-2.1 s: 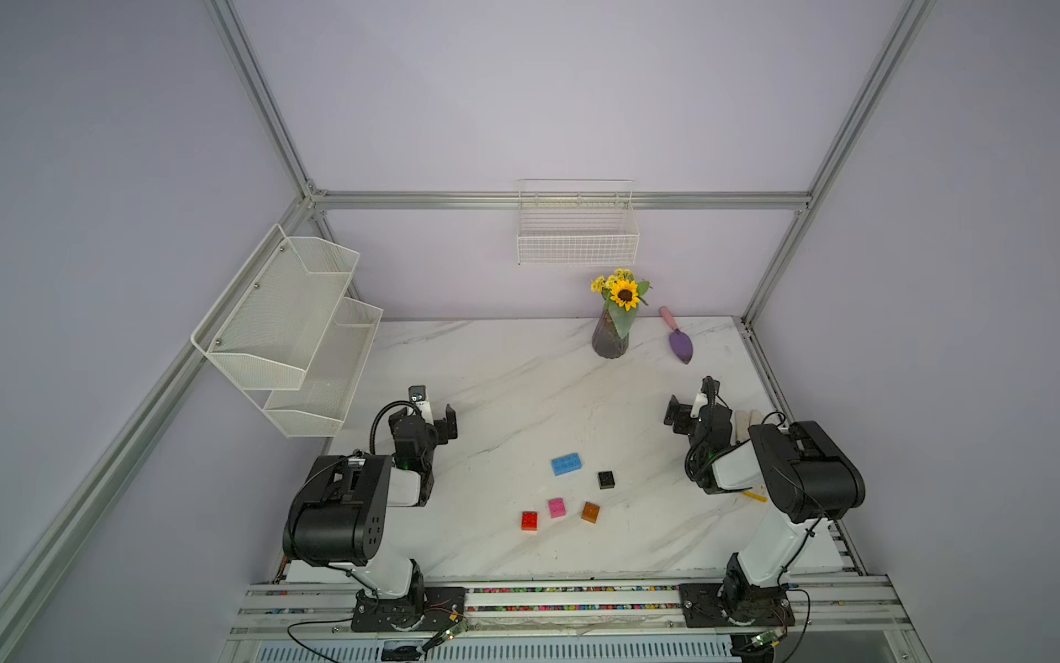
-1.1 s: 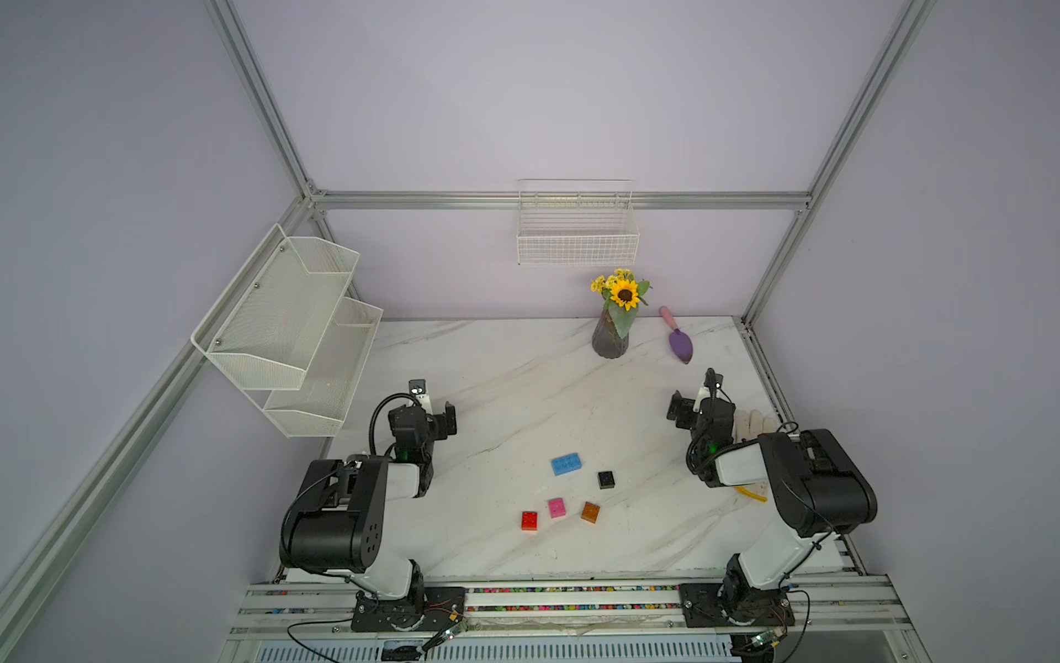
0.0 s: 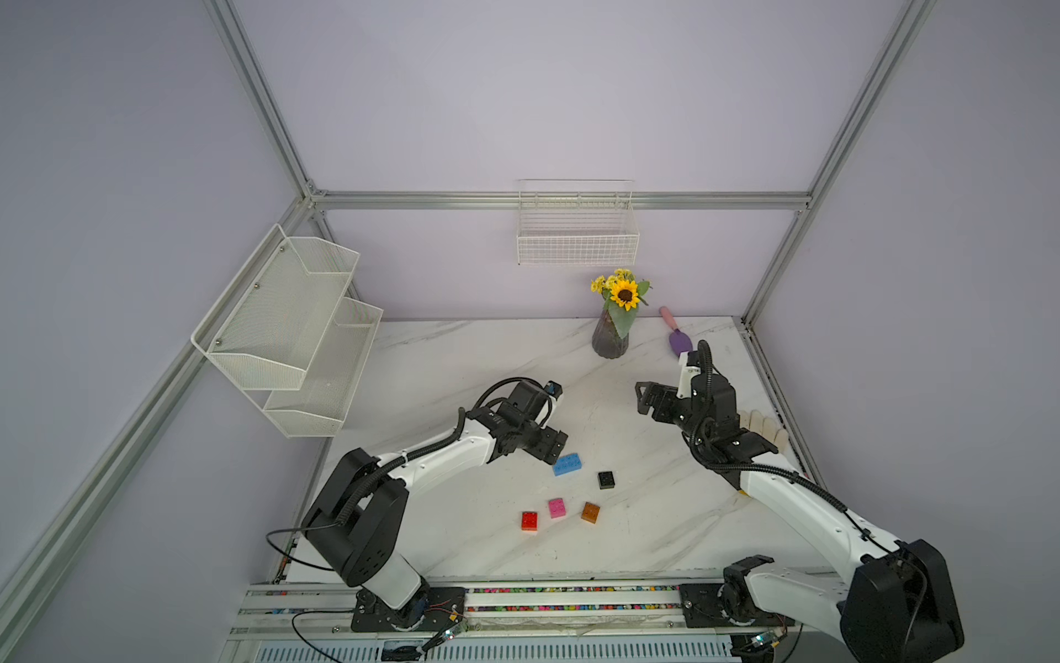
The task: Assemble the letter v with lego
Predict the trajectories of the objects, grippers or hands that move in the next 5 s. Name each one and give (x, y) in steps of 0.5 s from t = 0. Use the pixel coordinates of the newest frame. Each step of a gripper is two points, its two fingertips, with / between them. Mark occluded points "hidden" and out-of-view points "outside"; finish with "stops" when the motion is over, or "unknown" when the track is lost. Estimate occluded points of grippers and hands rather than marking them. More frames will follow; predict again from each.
blue rectangular lego brick: (566, 464) (566, 464) hidden (561, 466) (544, 443) (533, 426) stops
robot's left gripper: (533, 427)/(565, 446) (562, 445)/(584, 472) (560, 452)/(577, 476) (563, 451)/(576, 469) (551, 440)/(561, 453) (539, 403)/(550, 414) (536, 390)/(556, 407) (516, 369)/(549, 386) (513, 440)/(554, 452) (514, 501)/(556, 510) (508, 514)/(540, 518)
robot's right gripper: (637, 384)/(672, 392) (625, 393)/(659, 398) (618, 406)/(650, 410) (617, 409)/(648, 413) (615, 411)/(645, 415) (609, 420)/(638, 424) (609, 424)/(637, 428) (600, 430)/(627, 433) (579, 462)/(605, 456) (570, 511)/(595, 496) (576, 507)/(604, 495)

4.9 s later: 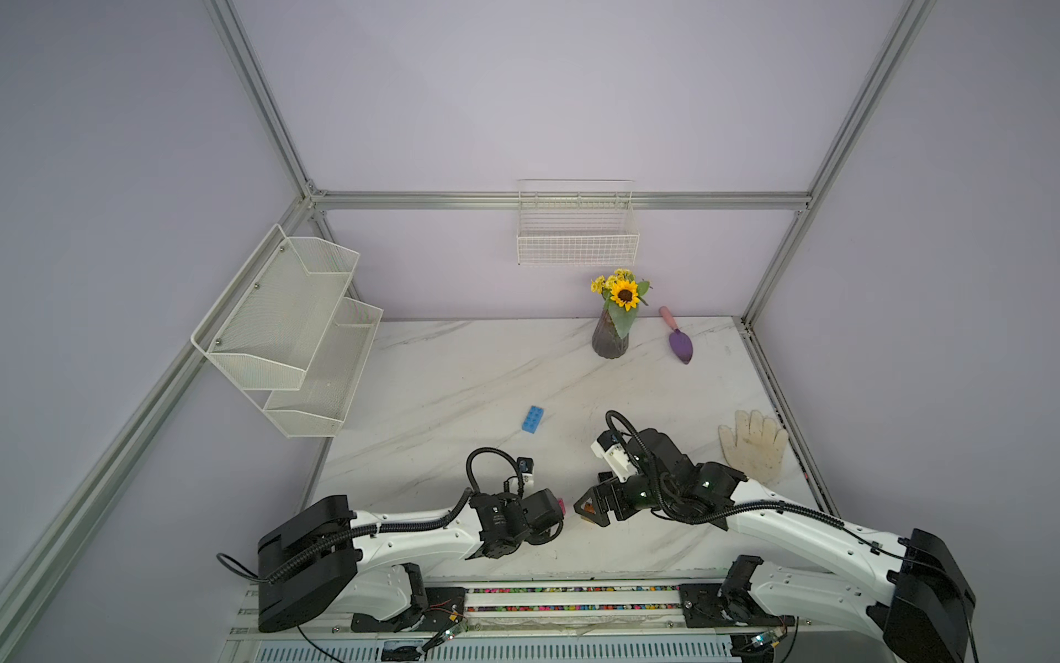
robot's left gripper: (511, 509)/(545, 514) (517, 515)/(542, 519) (527, 518)/(547, 522) (526, 520)/(545, 523) (527, 521)/(542, 523) (539, 507)/(552, 515) (539, 495)/(548, 507) (546, 494)/(554, 507) (555, 496)/(562, 509) (555, 502)/(562, 515) (575, 477)/(583, 488)
robot's right gripper: (576, 508)/(603, 495) (576, 506)/(604, 494) (576, 505)/(605, 492) (577, 505)/(606, 494) (579, 507)/(608, 496) (582, 504)/(613, 494) (591, 512)/(621, 501) (594, 523)/(624, 513) stops

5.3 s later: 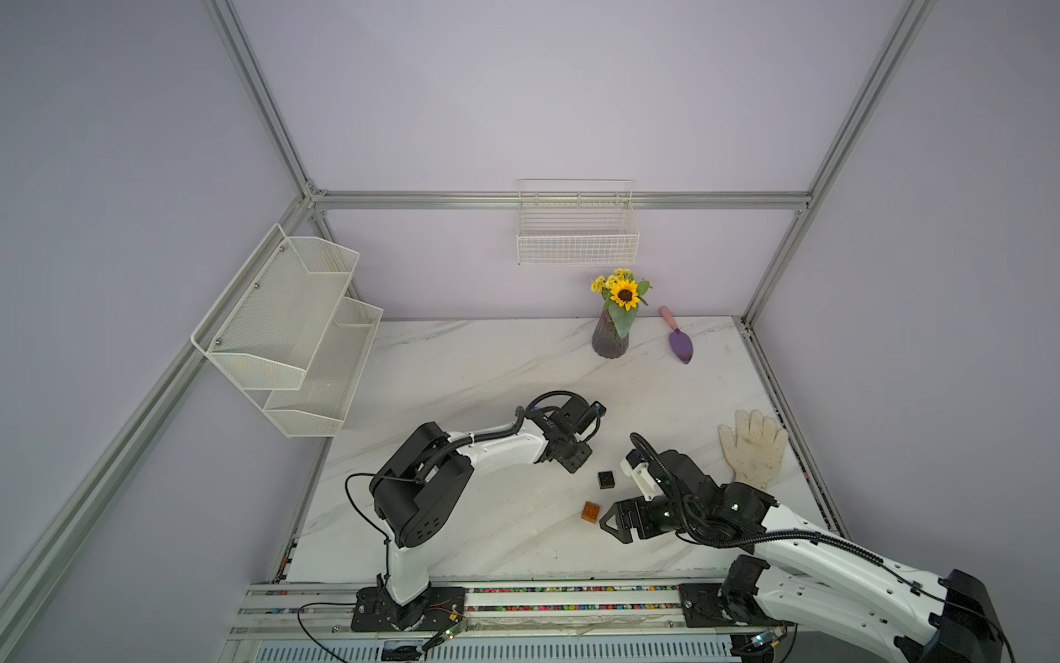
robot's left gripper: (569, 446)/(579, 455) (559, 436)/(569, 444) (556, 421)/(565, 430) (556, 436)/(564, 446) (559, 431)/(565, 442) (563, 435)/(567, 446) (561, 437)/(566, 448) (566, 434)/(574, 443) stops
robot's right gripper: (601, 524)/(633, 517) (596, 504)/(632, 499) (591, 494)/(627, 490) (591, 492)/(628, 488) (590, 493)/(626, 489) (590, 494)/(627, 490) (588, 494)/(624, 491) (590, 491)/(625, 489) (596, 484)/(632, 484) (606, 469)/(642, 473) (607, 467)/(643, 472)

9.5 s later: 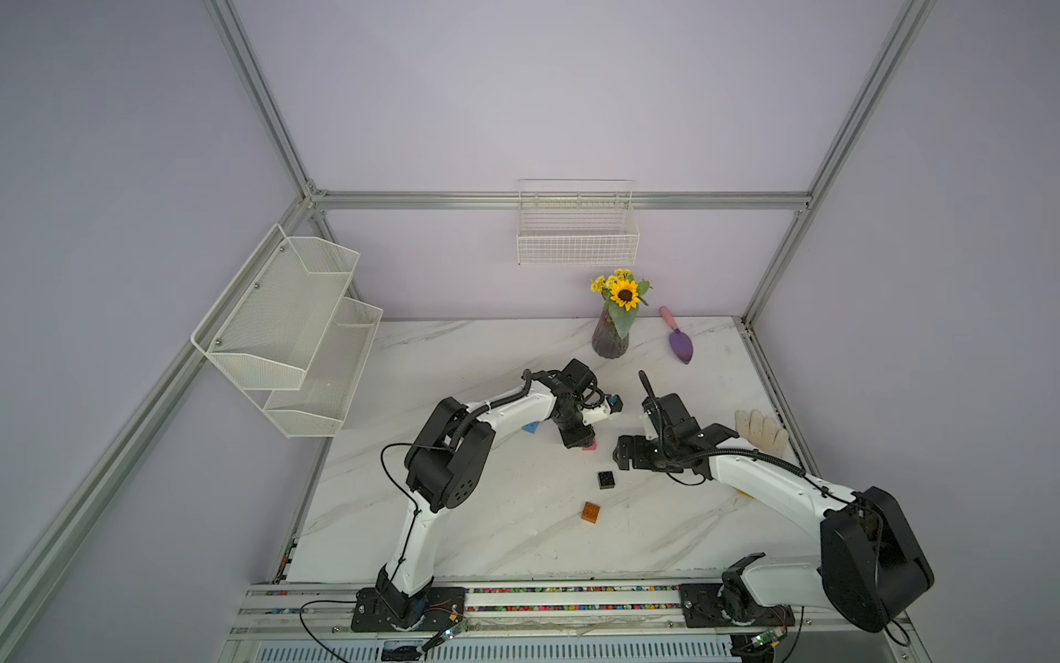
pink square lego brick: (588, 443) (592, 438) (595, 436) (595, 436) (601, 430) (608, 424) (606, 427) (603, 429) hidden hidden hidden
robot's left gripper: (586, 434)/(590, 445) (592, 428)/(596, 439) (594, 427)/(597, 439) (595, 430)/(597, 442) (601, 422)/(607, 432) (602, 418)/(610, 426) (599, 423)/(605, 433) (596, 424)/(601, 435) stops

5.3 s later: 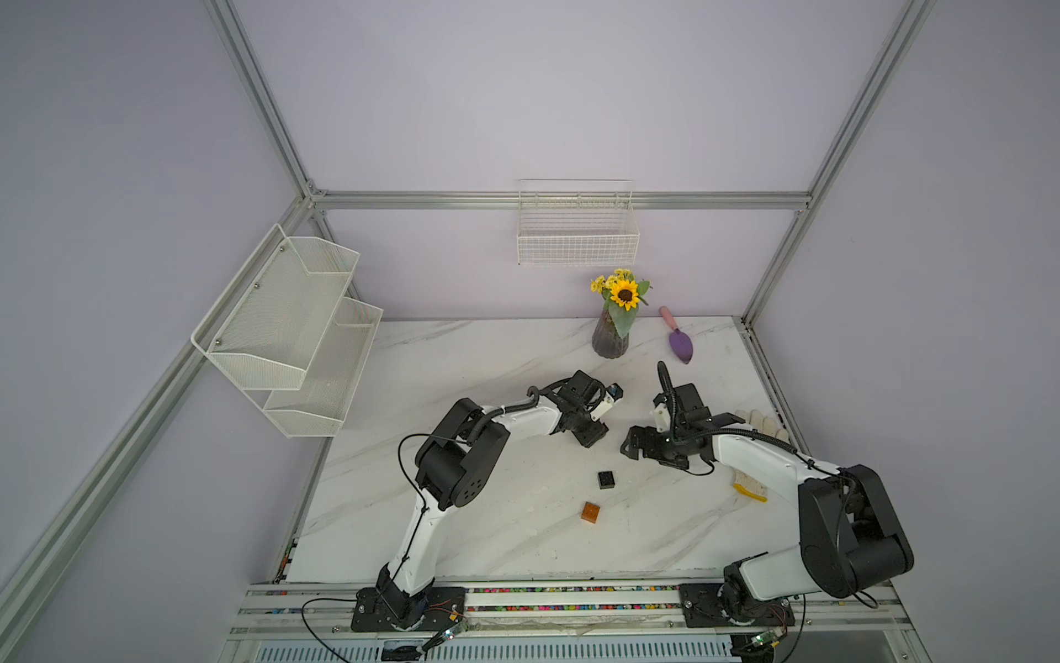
robot's left gripper: (589, 422)/(602, 439) (590, 425)/(601, 438) (586, 429)/(594, 438) (558, 412)/(567, 420) (524, 422)/(535, 429) (515, 429)/(526, 436) (520, 423)/(531, 429) stops
robot's right gripper: (622, 449)/(656, 457) (621, 449)/(655, 458) (619, 447)/(652, 455) (600, 432)/(631, 438) (568, 443)/(598, 444) (562, 443)/(591, 442) stops

